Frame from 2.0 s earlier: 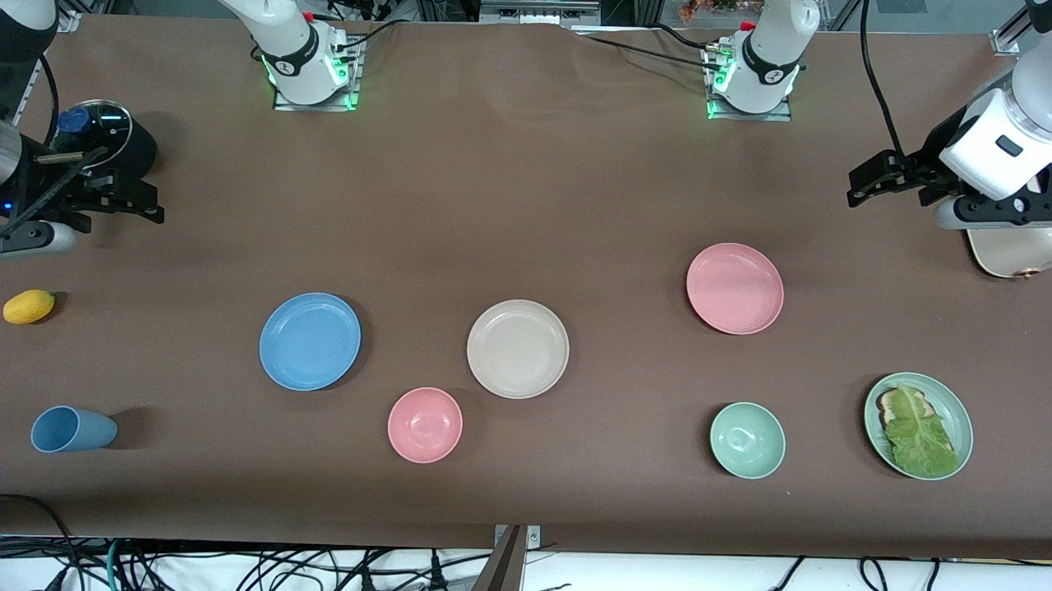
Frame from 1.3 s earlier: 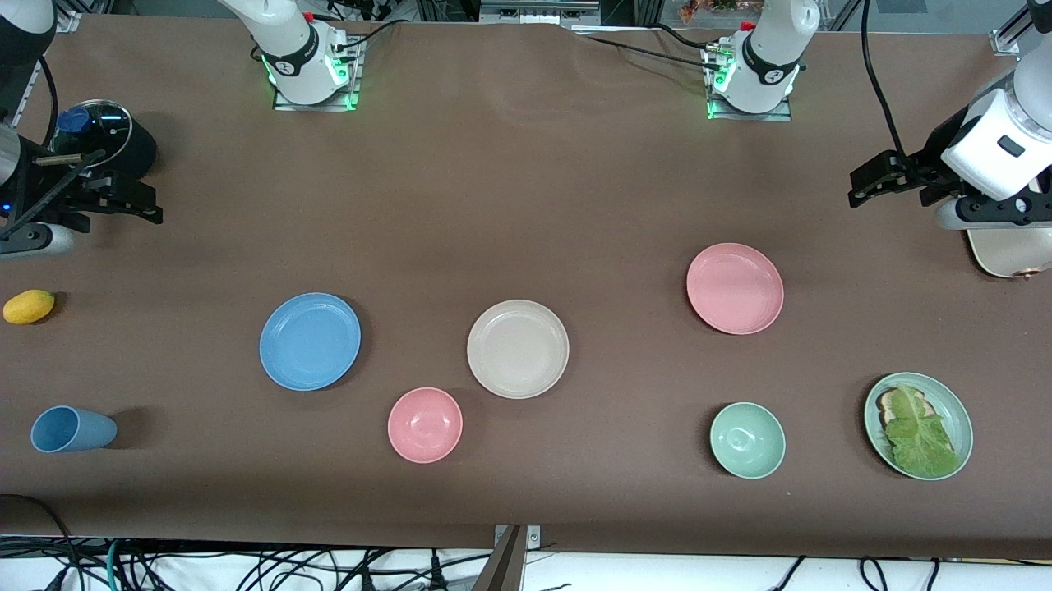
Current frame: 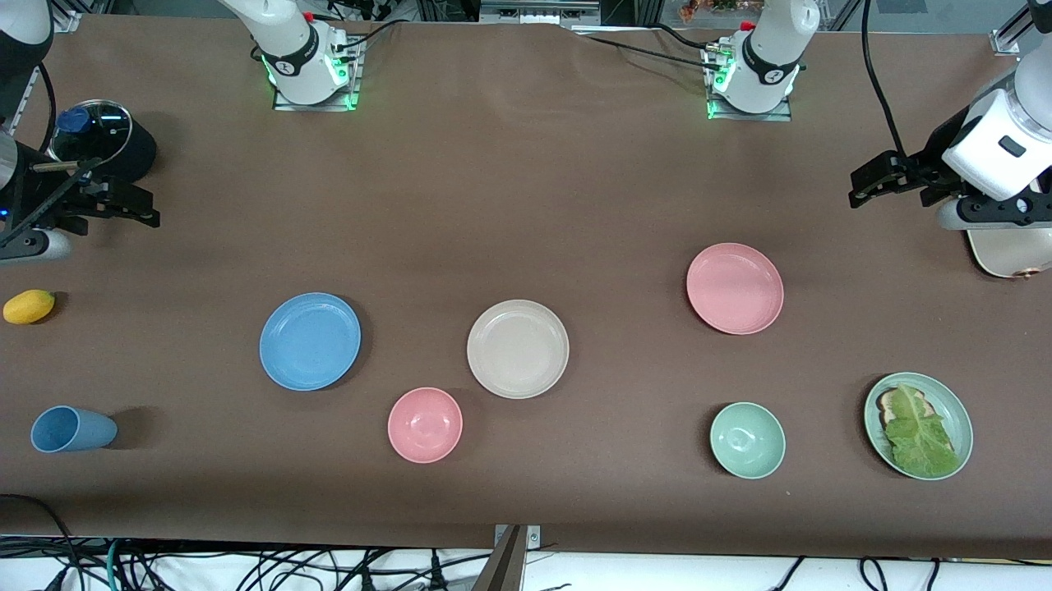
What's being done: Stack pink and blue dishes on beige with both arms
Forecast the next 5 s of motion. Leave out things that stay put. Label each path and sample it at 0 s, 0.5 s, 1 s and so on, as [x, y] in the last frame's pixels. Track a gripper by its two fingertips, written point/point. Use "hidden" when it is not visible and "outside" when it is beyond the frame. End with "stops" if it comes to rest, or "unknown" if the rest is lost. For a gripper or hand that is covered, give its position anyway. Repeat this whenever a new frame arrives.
robot's left gripper: [853, 200]/[919, 199] [853, 200]/[919, 199] [853, 200]/[919, 199] [853, 200]/[919, 199] [843, 211]/[906, 210] [797, 268]/[852, 267] [764, 300]/[812, 299] [767, 310]/[806, 316] [760, 300]/[794, 309] [753, 289]/[785, 300] [759, 291]/[774, 296]
robot's right gripper: [89, 229]/[154, 221] [89, 229]/[154, 221] [90, 229]/[155, 221] [90, 229]/[155, 221] [90, 229]/[155, 221] [90, 229]/[155, 222] [90, 229]/[155, 222] [88, 232]/[154, 225] [91, 241]/[154, 235] [154, 297]/[209, 292] [202, 342]/[250, 337]

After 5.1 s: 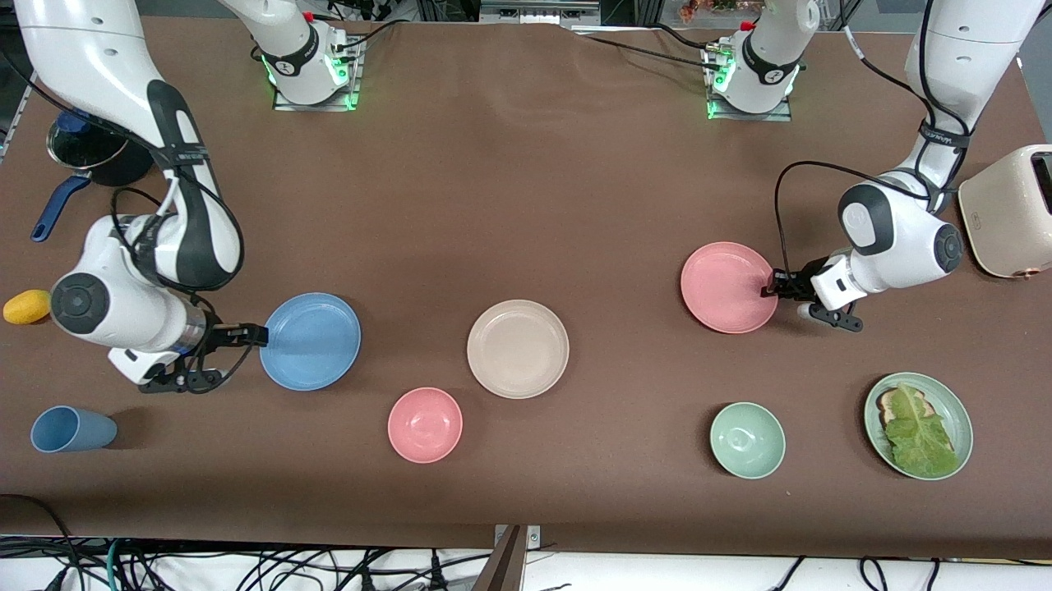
pink plate: [730, 287] [724, 292] [660, 307] [581, 312] [544, 318] [530, 330] [519, 341] stops
blue plate: [311, 341] [311, 341] [311, 341] [312, 336] [318, 330] [325, 326] [344, 324] [425, 329] [497, 334] [504, 338] [510, 341]
robot's left gripper: [762, 292]/[770, 295] [765, 295]/[767, 296] [710, 310]/[712, 310] [625, 307]/[627, 307] [573, 301]/[576, 301] [559, 313]/[561, 312] [554, 323]/[566, 320] [582, 322]/[606, 316] [688, 305]/[718, 304] [782, 296]/[815, 302] [850, 268]/[908, 278]
robot's right gripper: [214, 346]/[260, 341] [237, 339]/[279, 336] [252, 336]/[279, 334] [262, 335]/[271, 334] [264, 336]/[267, 335] [248, 339]/[251, 339] [282, 323]/[285, 323] [373, 319]/[375, 319] [449, 319]/[451, 320] [465, 326]/[467, 326] [436, 324]/[467, 333]

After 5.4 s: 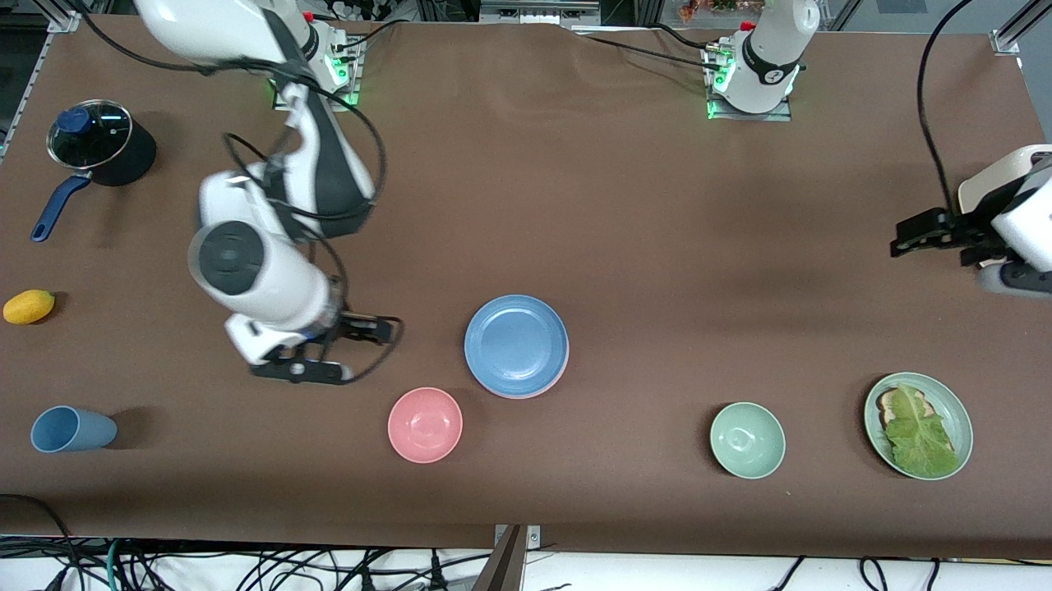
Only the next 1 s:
robot's left gripper: [895, 248]/[959, 256] [901, 213]/[965, 221] [900, 198]/[966, 202]
robot's right gripper: [325, 333]/[378, 339] [207, 276]/[266, 277] [157, 235]/[220, 232]

